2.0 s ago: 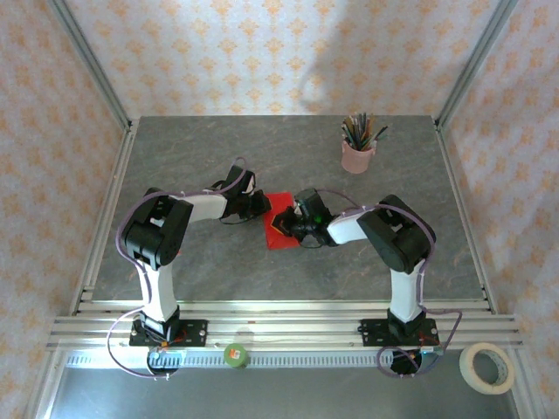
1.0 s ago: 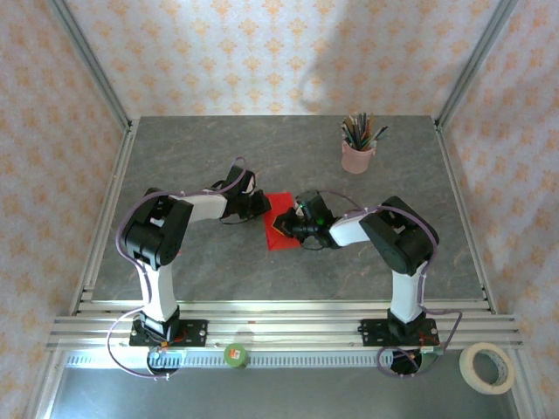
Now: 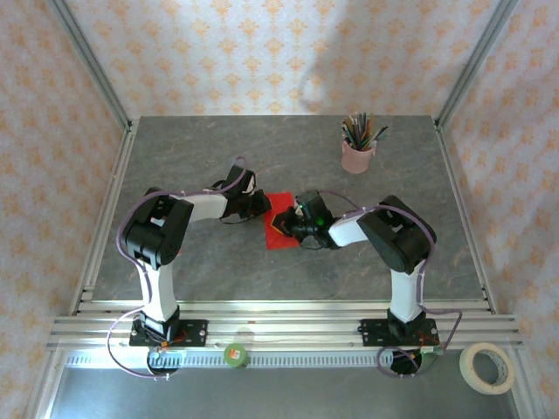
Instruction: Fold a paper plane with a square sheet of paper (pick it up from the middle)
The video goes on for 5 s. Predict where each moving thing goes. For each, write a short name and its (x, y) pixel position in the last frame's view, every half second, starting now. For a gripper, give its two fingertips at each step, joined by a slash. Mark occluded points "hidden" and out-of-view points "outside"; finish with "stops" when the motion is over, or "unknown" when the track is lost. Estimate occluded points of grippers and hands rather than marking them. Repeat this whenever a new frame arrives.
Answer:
robot's left gripper: (267, 210)/(269, 208) (267, 210)/(269, 208) (267, 210)/(269, 208) (267, 204)/(271, 202) (269, 214)/(271, 213) (269, 214)/(271, 213) (269, 214)/(271, 213) (269, 214)/(271, 213) (263, 208)/(267, 206) (247, 202)/(252, 199) (264, 211)/(265, 211)

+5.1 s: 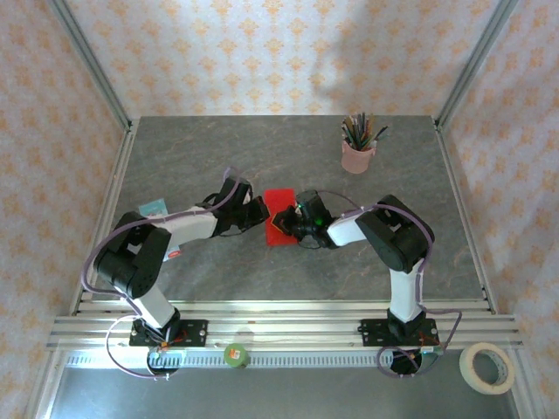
robot's right gripper: (274, 223)/(274, 223) (274, 223)/(274, 223) (273, 222)/(273, 222) (277, 223)/(277, 223) (278, 223)/(278, 223) (279, 223)/(279, 223) (288, 217)/(288, 217) (307, 204)/(307, 204) (291, 215)/(291, 215) (310, 206)/(310, 206) (284, 216)/(284, 216)

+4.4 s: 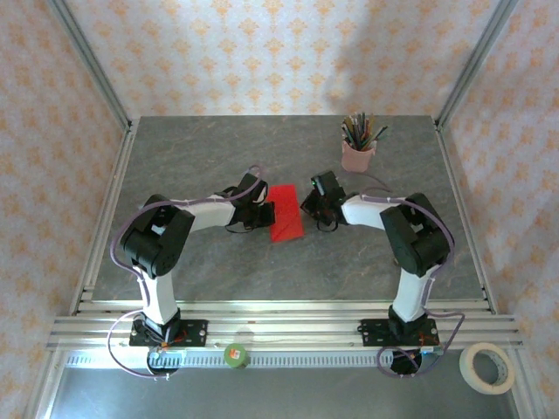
robot's left gripper: (271, 221)/(271, 221) (273, 220)/(273, 220) (274, 219)/(274, 219) (274, 226)/(274, 226) (280, 231)/(281, 231) (282, 230)/(283, 229) (280, 231)/(281, 231) (266, 238)/(267, 238) (277, 223)/(277, 223) (273, 232)/(273, 231) (272, 231)/(273, 231)
robot's right gripper: (308, 209)/(308, 209) (286, 213)/(286, 213) (285, 222)/(285, 222) (285, 222)/(285, 222) (285, 222)/(285, 222) (286, 222)/(286, 222) (286, 222)/(286, 222) (287, 223)/(287, 223) (287, 223)/(287, 223) (286, 220)/(286, 220) (282, 224)/(282, 224)

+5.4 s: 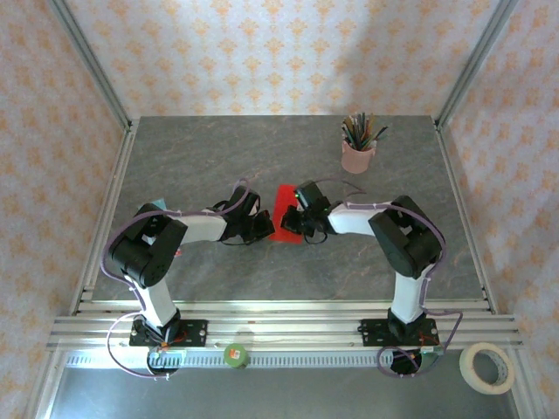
red folded paper: (288, 214) (289, 213) (288, 214) (289, 213) (289, 213) (289, 213) (289, 213) (289, 213) (287, 207) (278, 195) (272, 190)
robot's left gripper: (272, 232)/(273, 231) (272, 231)/(273, 231) (277, 213)/(282, 210) (273, 219)/(277, 216) (273, 219)/(276, 217) (273, 219)/(275, 217) (273, 219)/(275, 217) (273, 219)/(275, 217) (261, 213)/(269, 207) (251, 203)/(259, 188) (264, 198)/(268, 187)
robot's right gripper: (284, 226)/(284, 226) (315, 211)/(315, 211) (309, 213)/(312, 217) (299, 218)/(303, 222) (301, 220)/(304, 223) (298, 217)/(301, 220) (291, 215)/(293, 218) (287, 221)/(288, 223) (288, 217)/(288, 217) (277, 195)/(277, 195) (272, 193)/(272, 193)

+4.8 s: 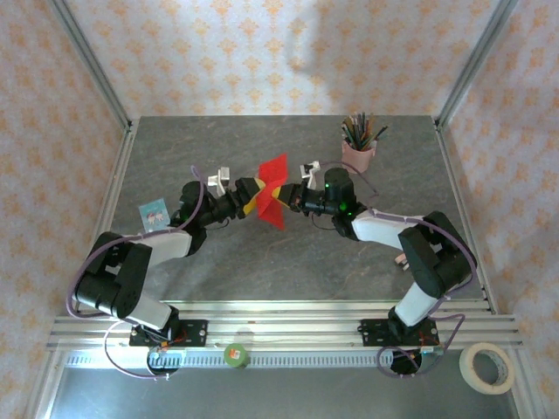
red folded paper: (272, 191) (273, 187) (275, 183) (267, 174) (246, 164) (251, 186) (270, 204) (276, 204) (273, 206) (271, 211) (272, 215)
robot's left gripper: (259, 198)/(264, 185) (266, 192)/(267, 186) (266, 193)/(267, 191) (262, 185)/(263, 185) (240, 169)/(241, 169) (251, 194)/(252, 194) (278, 210)/(289, 210) (235, 199)/(253, 189) (228, 209)/(249, 195) (230, 220)/(252, 206) (248, 231)/(265, 220)
robot's right gripper: (273, 195)/(273, 195) (275, 190)/(275, 190) (277, 193)/(277, 193) (296, 182)/(301, 188) (319, 176)/(329, 184) (328, 182)/(338, 192) (328, 187)/(337, 196) (286, 207)/(291, 210) (276, 217)/(282, 220) (277, 227)/(283, 227) (279, 213)/(284, 215)

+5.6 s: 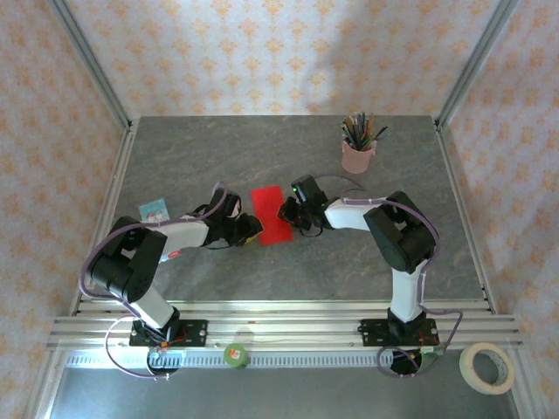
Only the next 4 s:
robot's left gripper: (255, 235)/(261, 230) (258, 237)/(263, 233) (265, 232)/(270, 228) (261, 224)/(265, 219) stops
robot's right gripper: (281, 216)/(284, 218) (280, 216)/(283, 218) (280, 216)/(283, 218) (280, 216)/(283, 217) (279, 215)/(283, 217) (274, 205)/(287, 209) (281, 216)/(296, 210) (268, 240)/(280, 225) (267, 245)/(277, 231)

